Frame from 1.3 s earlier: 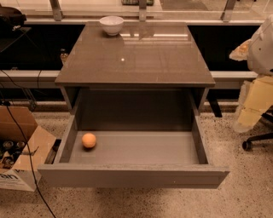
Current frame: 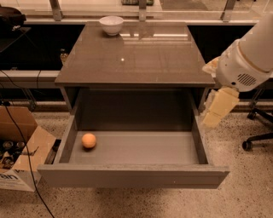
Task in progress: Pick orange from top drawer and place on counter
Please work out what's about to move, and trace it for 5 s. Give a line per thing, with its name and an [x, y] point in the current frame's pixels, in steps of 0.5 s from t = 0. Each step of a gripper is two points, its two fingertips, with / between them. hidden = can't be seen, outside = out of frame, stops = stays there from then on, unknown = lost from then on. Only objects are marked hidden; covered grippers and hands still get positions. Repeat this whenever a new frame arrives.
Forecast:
robot gripper: [204, 128]/[203, 69] [196, 130]/[199, 74] [189, 132]/[194, 78] [170, 136]/[179, 88] [147, 135]/[157, 92] [139, 135]/[149, 95] [129, 139]/[141, 99] [117, 143]/[129, 105] [103, 147]/[113, 111] [90, 151]/[99, 117] [81, 152]/[89, 125]

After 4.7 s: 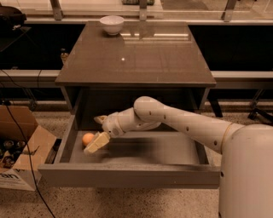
orange: [89, 141] [89, 141] [92, 139] [100, 134] [116, 125] [133, 103] [148, 69] [148, 50] [142, 46] [136, 52] [135, 55]
robot gripper: [86, 152]/[95, 119] [81, 150]/[88, 128] [84, 145]/[89, 131] [93, 140]/[98, 127] [108, 131]/[113, 117] [124, 109]/[129, 95] [138, 76]/[144, 61] [138, 56]/[144, 44] [134, 49]/[139, 40] [128, 56]/[133, 47] [126, 61]/[132, 51]

